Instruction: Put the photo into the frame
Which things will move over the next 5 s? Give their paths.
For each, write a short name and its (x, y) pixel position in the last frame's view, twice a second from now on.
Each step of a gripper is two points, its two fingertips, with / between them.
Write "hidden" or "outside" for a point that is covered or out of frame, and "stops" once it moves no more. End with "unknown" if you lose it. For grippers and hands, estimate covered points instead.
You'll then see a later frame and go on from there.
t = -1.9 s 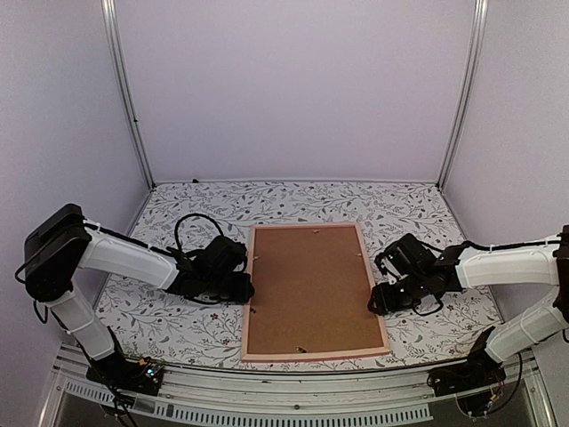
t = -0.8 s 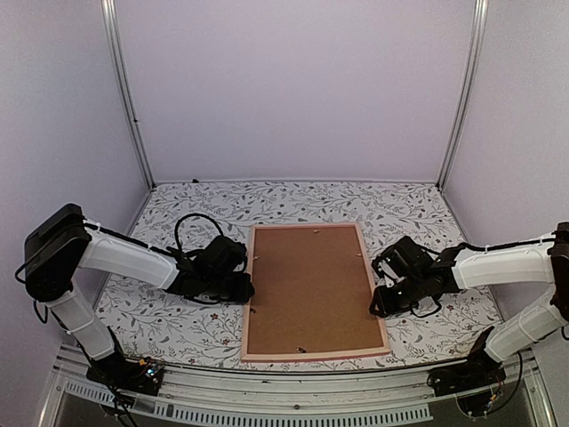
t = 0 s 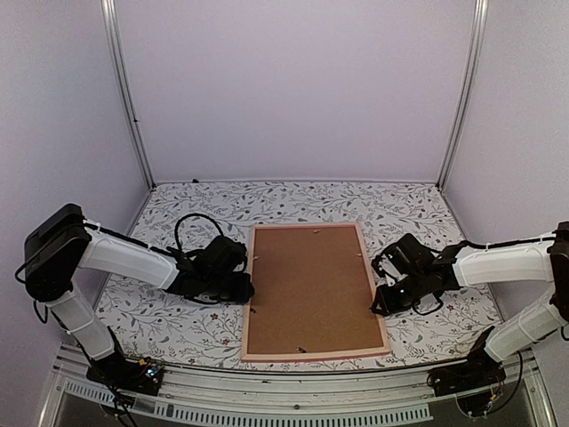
robot's left gripper: (246, 293)/(254, 293) (246, 293)/(254, 293) (237, 290)/(256, 291) (233, 282)/(254, 282) (228, 278)/(251, 279) (218, 255)/(247, 257) (217, 247)/(243, 250) (226, 243)/(242, 245) (221, 256)/(229, 256) (219, 285)/(229, 285) (222, 308)/(241, 309)
robot's right gripper: (373, 309)/(380, 308) (367, 301)/(382, 298) (369, 304)/(382, 302) (367, 292)/(379, 291) (368, 267)/(373, 266) (347, 249)/(350, 247) (335, 244)/(341, 238) (350, 239)/(365, 231) (380, 267)/(403, 267) (378, 286)/(401, 291) (367, 268)/(387, 271)

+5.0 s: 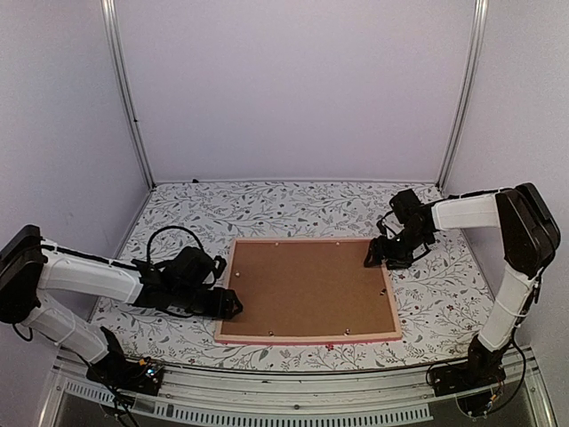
robot's left gripper: (220, 308)/(242, 310) (209, 274)/(240, 276) (222, 264)/(245, 268) (227, 270)/(240, 272) (227, 271)/(237, 272) (221, 275)/(240, 276) (222, 278)/(237, 278) (227, 279)/(236, 279) stops

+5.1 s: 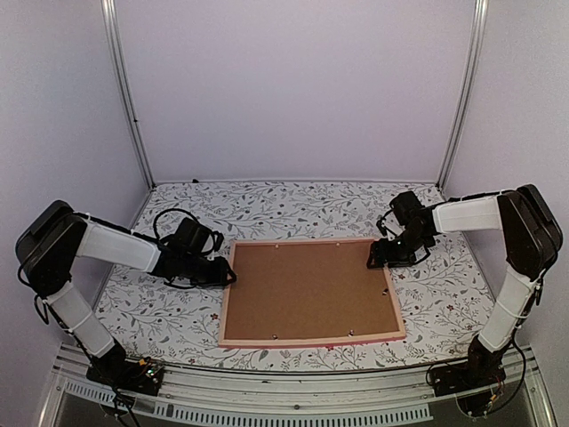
robot's left gripper: (226, 280)/(235, 279) (227, 279)/(234, 278) (226, 277)/(232, 276) (226, 269)/(231, 269) (220, 268)/(234, 269) (221, 267)/(237, 268) (227, 263)/(236, 264) (226, 262)/(236, 263) (223, 267)/(240, 267) (221, 273)/(238, 273) (222, 275)/(238, 274)
robot's right gripper: (368, 266)/(388, 266) (368, 266)/(388, 266) (368, 266)/(388, 266) (368, 266)/(388, 266) (367, 266)/(388, 266) (367, 266)/(388, 266) (367, 266)/(388, 266) (367, 266)/(388, 266) (371, 272)/(393, 273) (375, 283)/(396, 285) (378, 285)/(394, 288)

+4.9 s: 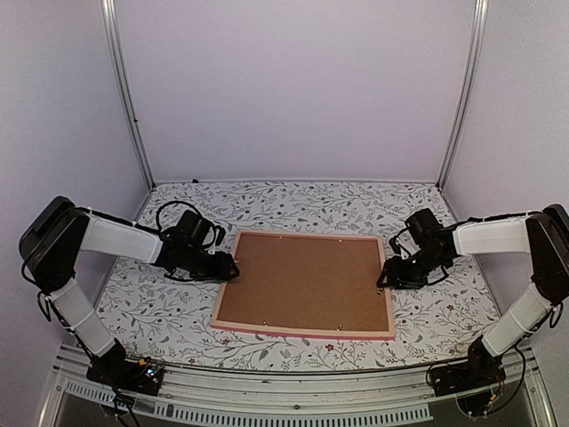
pink picture frame: (305, 285) (305, 285) (305, 285) (305, 285) (303, 285) (302, 285) (300, 286) (300, 286) (299, 279) stops
robot's left gripper: (222, 275)/(238, 274) (222, 275)/(238, 274) (222, 275)/(238, 274) (221, 276)/(237, 275) (219, 276)/(235, 275) (218, 275)/(234, 274) (216, 276)/(233, 275) (212, 270)/(232, 270) (227, 259)/(246, 263) (289, 286)/(303, 305) (314, 317)/(320, 335)
robot's right gripper: (378, 285)/(394, 288) (378, 288)/(393, 288) (378, 289)/(389, 289) (380, 289)/(388, 289) (377, 292)/(384, 292) (374, 293)/(384, 294) (376, 294)/(383, 294) (374, 292)/(385, 292) (372, 277)/(380, 277) (370, 253)/(387, 254) (378, 268)/(396, 268)

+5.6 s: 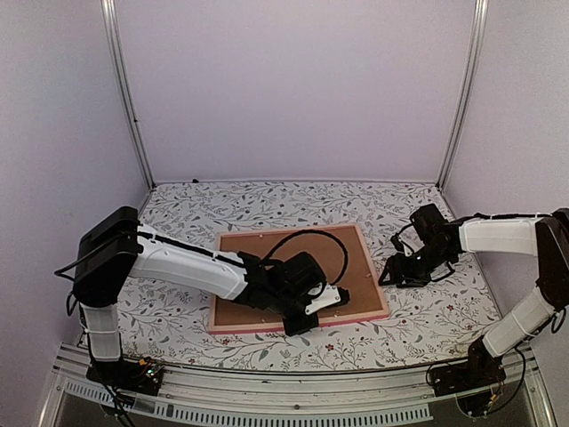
pink picture frame: (294, 278) (292, 279) (290, 279) (287, 276) (285, 270) (283, 266) (278, 264) (273, 251) (267, 234) (262, 217) (287, 241)
robot's left gripper: (314, 320)/(316, 325) (315, 316)/(316, 321) (315, 314)/(316, 319) (309, 305)/(316, 322) (306, 297)/(317, 328) (294, 283)/(304, 311) (295, 286)/(299, 298) (299, 263)/(302, 275) (270, 162)/(278, 168) (224, 149)/(229, 146) (250, 197)/(253, 192)
robot's right gripper: (379, 283)/(397, 285) (374, 289)/(390, 294) (369, 292)/(379, 298) (369, 291)/(376, 295) (368, 277)/(375, 282) (368, 274)/(375, 281) (366, 264)/(378, 274) (386, 220)/(399, 230) (406, 196)/(419, 207) (402, 198)/(416, 209) (400, 200)/(413, 212)

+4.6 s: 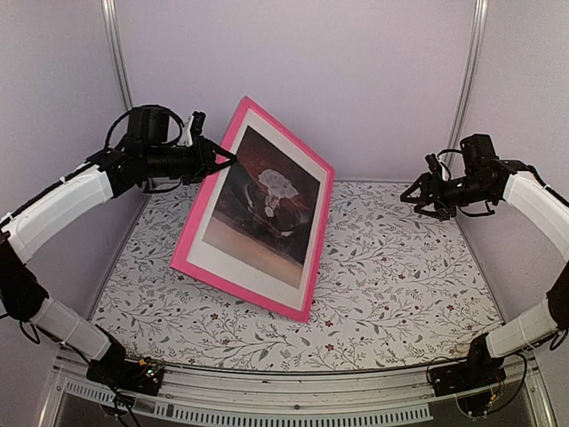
pink picture frame: (260, 213) (291, 246) (301, 263) (300, 276) (293, 281) stops
robot's left gripper: (232, 162)/(236, 158) (253, 205)/(256, 199) (264, 228)/(266, 223) (253, 258)/(261, 245) (242, 266)/(253, 252) (212, 241)/(232, 232) (163, 191)/(196, 187) (136, 188)/(171, 185) (137, 194)/(171, 193) stops
robot's right gripper: (402, 198)/(415, 210) (399, 202)/(412, 214) (396, 217)/(408, 228) (393, 230)/(406, 241) (391, 241)/(404, 251) (394, 243)/(409, 252) (388, 216)/(413, 220) (404, 197)/(434, 199) (410, 196)/(441, 196) (415, 188)/(446, 189) (415, 189)/(446, 189)

